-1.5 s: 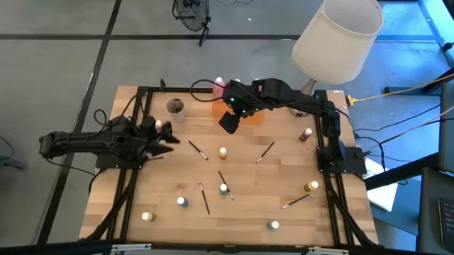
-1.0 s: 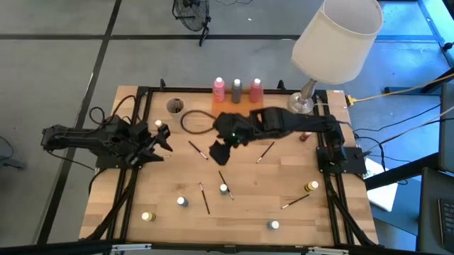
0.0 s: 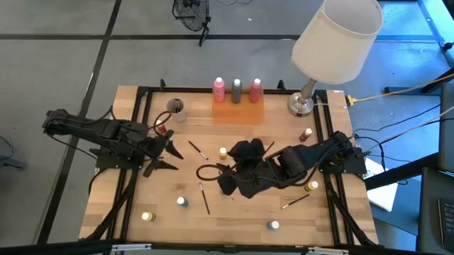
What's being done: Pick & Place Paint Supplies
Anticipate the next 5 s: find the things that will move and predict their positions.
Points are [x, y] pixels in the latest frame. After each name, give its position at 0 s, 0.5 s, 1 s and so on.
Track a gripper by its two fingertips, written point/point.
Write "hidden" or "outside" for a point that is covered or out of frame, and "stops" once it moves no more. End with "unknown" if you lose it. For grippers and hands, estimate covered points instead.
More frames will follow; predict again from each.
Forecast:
robot's left gripper: [183, 159]/[179, 169] [190, 149]/[188, 159] [200, 150]/[197, 160] [205, 153]/[200, 161] [208, 152]/[203, 160] [209, 156]/[204, 163] [209, 155]/[204, 163] [207, 157]/[202, 164] [206, 158]/[202, 164] [205, 160]/[203, 163] [203, 162]/[203, 162]
robot's right gripper: [217, 164]/[228, 153] [221, 161]/[231, 149] [229, 157]/[239, 144] stops

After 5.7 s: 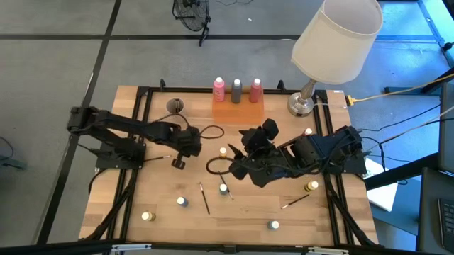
thin black paintbrush: hidden hidden hidden hidden hidden hidden [186, 96] [184, 84] [181, 73] [181, 69] [184, 69]
robot's left gripper: [195, 152]/[195, 152] [194, 146]/[194, 146] [199, 127]/[199, 127] [193, 110]/[193, 110] [192, 105]/[192, 105] [192, 99]/[192, 99] [194, 94]/[194, 94] [194, 71]/[194, 71] [190, 60]/[190, 60] [184, 51]/[184, 51] [193, 53]/[193, 53]
robot's right gripper: [229, 143]/[240, 131] [227, 123]/[238, 113] [242, 92]/[254, 83] [236, 78]/[245, 70] [248, 79]/[256, 71] [262, 47]/[274, 41] [266, 52]/[277, 45] [277, 49]/[288, 43] [276, 52]/[287, 47] stops

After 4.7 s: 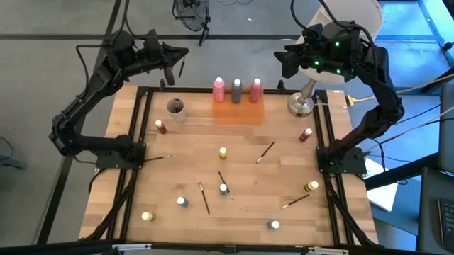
thin black paintbrush: [182, 67] [186, 70] [188, 77] [188, 82] [187, 84] [187, 84] [187, 87] [170, 101] [164, 104] [173, 99] [173, 100]
robot's left gripper: [188, 49]/[188, 50] [194, 54]/[194, 54] [195, 60]/[195, 60] [196, 71]/[196, 71] [195, 71]/[195, 71] [195, 72]/[195, 72] [196, 68]/[196, 68] [186, 94]/[186, 95] [178, 96]/[178, 96] [172, 80]/[172, 80] [171, 87]/[171, 87]

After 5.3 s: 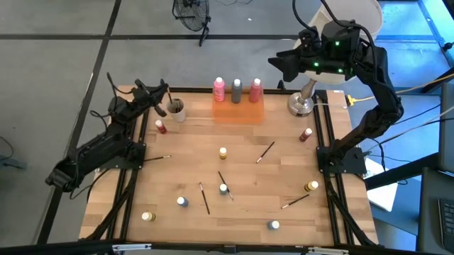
robot's left gripper: [168, 84]/[168, 84] [172, 86]/[172, 86] [173, 86]/[174, 87] [173, 84]/[175, 87] [174, 89]/[175, 92] [174, 101]/[173, 104] [164, 113]/[161, 117] [158, 97]/[156, 101] [165, 93]/[161, 102] [162, 99]/[153, 108] [159, 101]/[144, 112]
robot's right gripper: [268, 60]/[276, 54] [267, 63]/[274, 57] [267, 62]/[274, 56] [267, 62]/[274, 56] [262, 69]/[268, 58] [261, 71]/[266, 60] [258, 91]/[263, 80] [256, 111]/[258, 98] [259, 114]/[261, 100] [259, 114]/[261, 101] [261, 121]/[262, 107]

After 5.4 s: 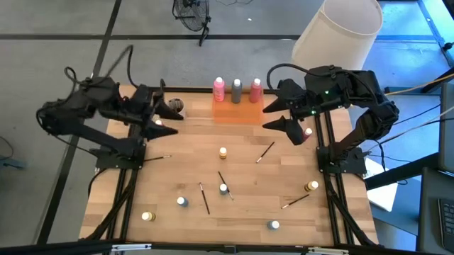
robot's left gripper: [183, 119]/[178, 131] [163, 118]/[170, 126] [162, 117]/[170, 124] [152, 120]/[160, 126] [151, 121]/[159, 126] [154, 120]/[162, 125] [153, 121]/[161, 127] [156, 124]/[164, 129] stops

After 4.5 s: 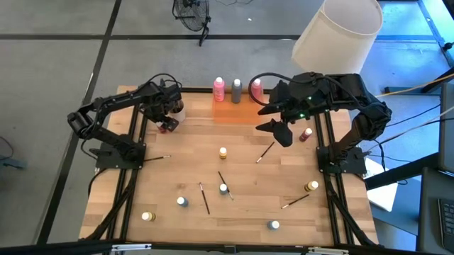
small red paint bottle with white cap: [161, 127] [161, 127] [161, 127] [162, 127] [162, 127] [160, 126] [163, 114] [171, 95] [192, 97] [216, 104] [220, 110]
robot's left gripper: [156, 123]/[165, 128] [157, 124]/[165, 129] [158, 123]/[166, 128] [159, 123]/[166, 127] [160, 126]/[165, 129] [161, 125]/[166, 128] [156, 123]/[161, 126] [171, 94]/[176, 98] [206, 89]/[210, 94] [215, 98]/[217, 104] [220, 101]/[221, 107]
robot's right gripper: [256, 129]/[258, 114] [255, 129]/[256, 115] [254, 133]/[255, 118] [255, 135]/[255, 120] [255, 135]/[255, 120] [255, 135]/[255, 120] [256, 139]/[256, 124] [256, 141]/[255, 125] [253, 139]/[253, 124] [251, 130]/[253, 115] [251, 130]/[253, 115]

